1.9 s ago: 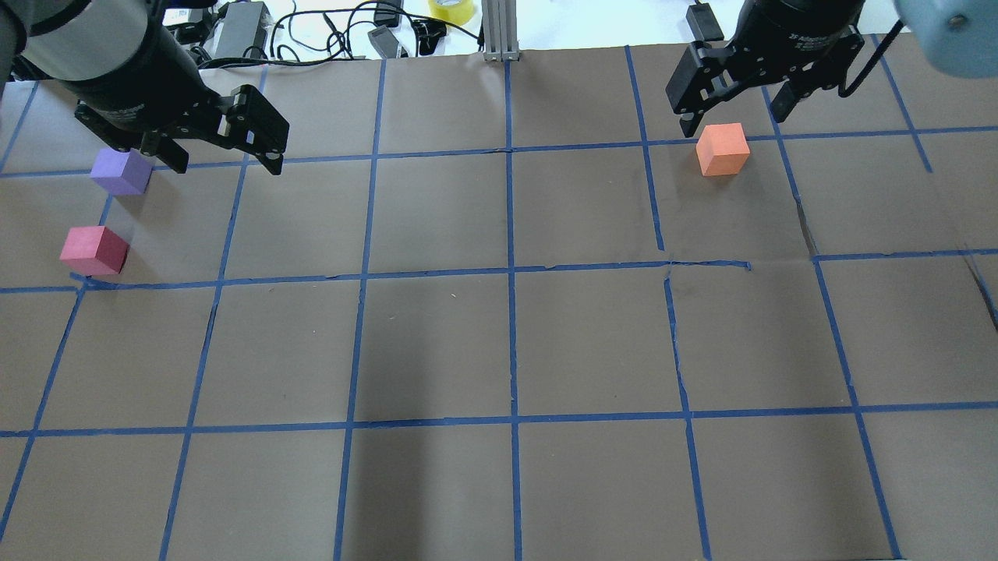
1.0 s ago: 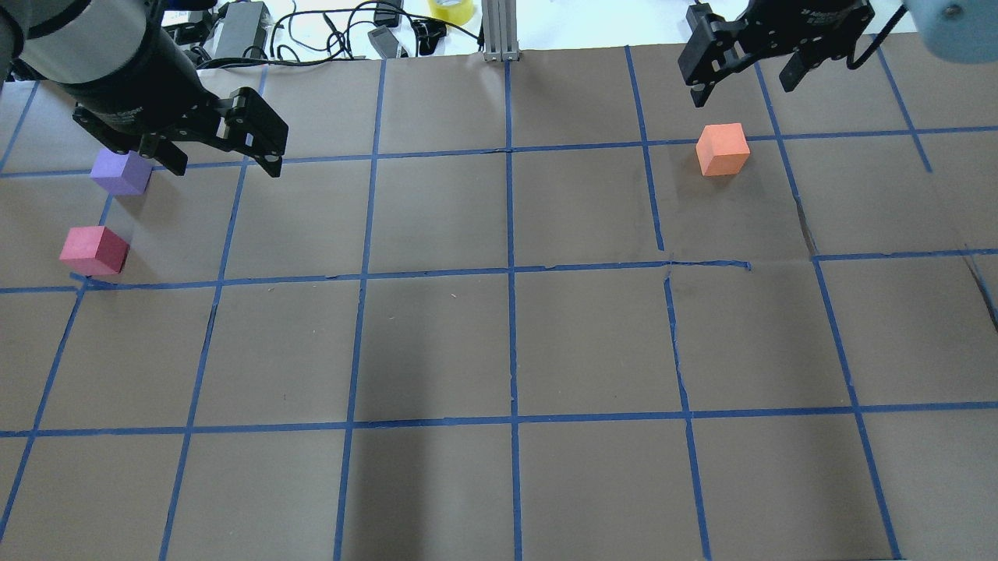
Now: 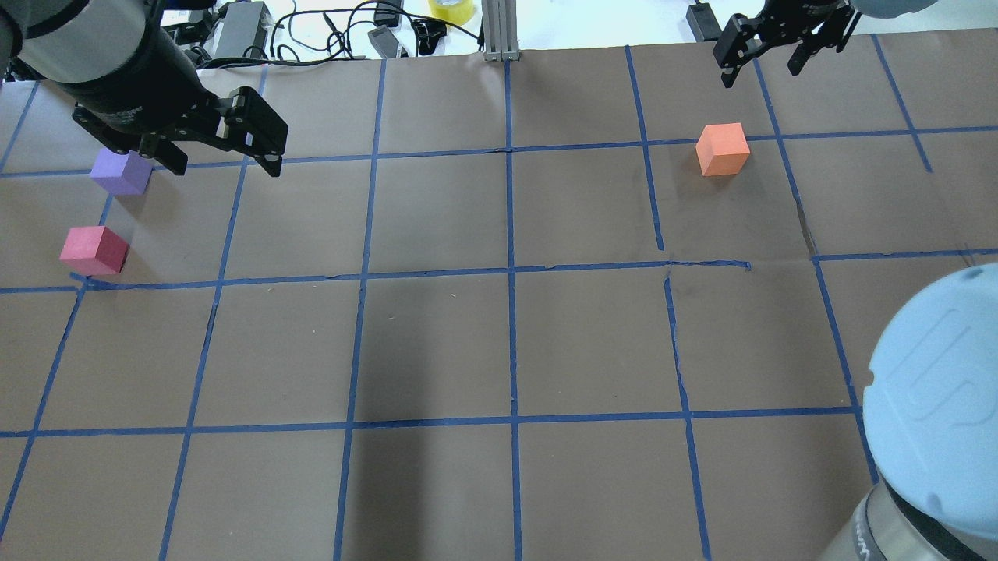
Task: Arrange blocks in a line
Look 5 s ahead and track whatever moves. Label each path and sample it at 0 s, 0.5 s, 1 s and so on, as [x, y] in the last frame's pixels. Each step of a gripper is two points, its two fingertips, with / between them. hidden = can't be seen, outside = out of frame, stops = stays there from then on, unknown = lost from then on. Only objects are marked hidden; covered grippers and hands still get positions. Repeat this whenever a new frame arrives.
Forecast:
orange block: [722, 150] [722, 150] [722, 150] [722, 150] [722, 150] [722, 150] [722, 150] [716, 148] [655, 134] [558, 147] [505, 184]
robot's right gripper: [730, 81]/[792, 70] [733, 89]/[788, 71] [735, 100]/[788, 82] [739, 107]/[791, 90] [735, 116]/[787, 101] [716, 134]/[766, 123] [703, 145]/[753, 140] [702, 151]/[735, 150] [649, 128]/[681, 127] [541, 144]/[573, 142] [481, 185]/[513, 182]

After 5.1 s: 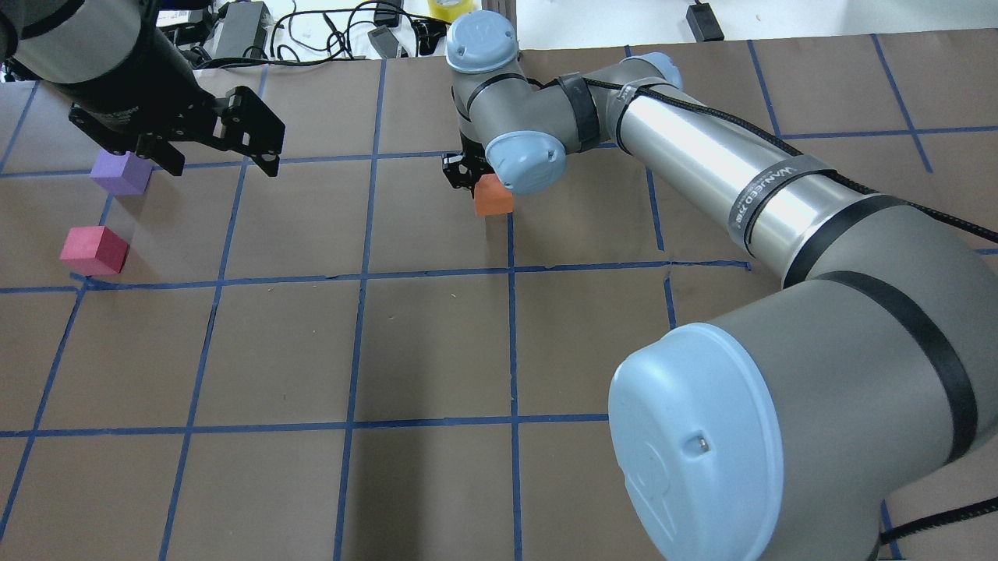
orange block: [494, 193] [494, 206] stops
robot's left gripper: [187, 169]/[273, 168] [191, 170]/[277, 169] [196, 171]/[281, 169] [201, 169]/[285, 169] [220, 162]/[299, 160] [289, 142]/[357, 139] [402, 163]/[461, 157] [451, 205]/[505, 201] [468, 216]/[521, 210] [472, 217]/[523, 211] [477, 210]/[523, 205]
robot's right gripper: [479, 192]/[511, 189] [481, 208]/[511, 206] [480, 212]/[511, 210] [471, 213]/[517, 209] [473, 193]/[527, 189] [568, 154]/[630, 150] [658, 152]/[734, 142] [693, 174]/[775, 159] [691, 176]/[772, 161] [694, 164]/[776, 149] [695, 162]/[776, 147]

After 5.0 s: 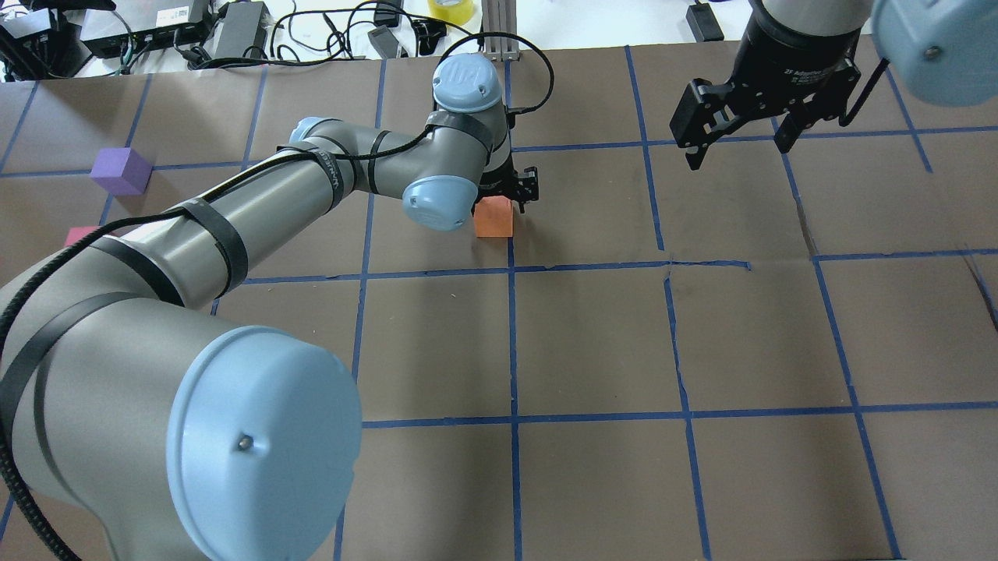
orange block: [493, 214] [474, 209] [393, 183] [258, 172] [151, 183] [87, 192] [80, 199] [87, 203] [93, 205] [99, 207] [105, 209]
robot's left gripper: [477, 210]/[523, 205] [470, 209]/[500, 207] [386, 183]/[416, 181] [253, 173]/[283, 171] [146, 183]/[176, 181] [86, 192]/[116, 192] [78, 201]/[107, 199] [87, 207]/[115, 205] [92, 210]/[120, 208] [98, 210]/[126, 208] [103, 210]/[130, 209]

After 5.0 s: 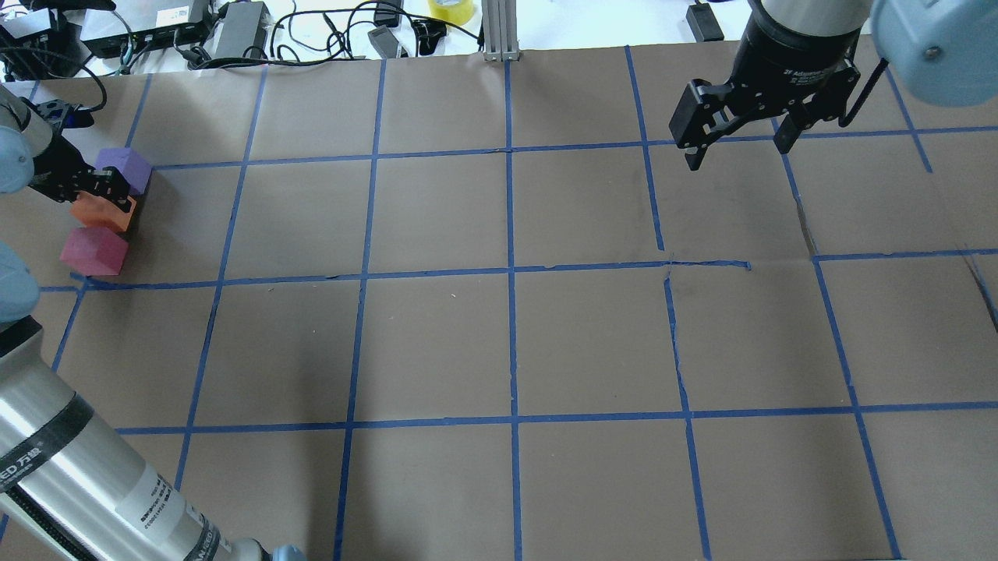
robot's left gripper: [103, 210]/[130, 209] [109, 213]/[135, 211] [108, 210]/[135, 209] [109, 211]/[136, 210] [108, 210]/[135, 210] [107, 211]/[134, 211] [106, 213]/[133, 213] [86, 205]/[132, 205] [48, 190]/[101, 195] [76, 161]/[135, 166] [141, 146]/[215, 142]

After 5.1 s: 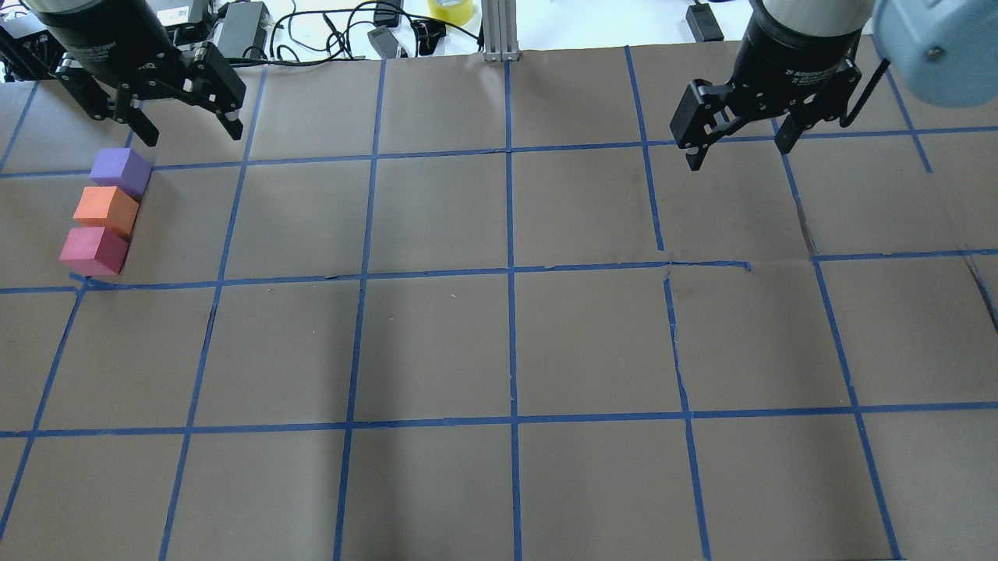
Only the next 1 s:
robot's left gripper: [160, 141]/[238, 134] [181, 146]/[269, 132] [197, 148]/[286, 133]

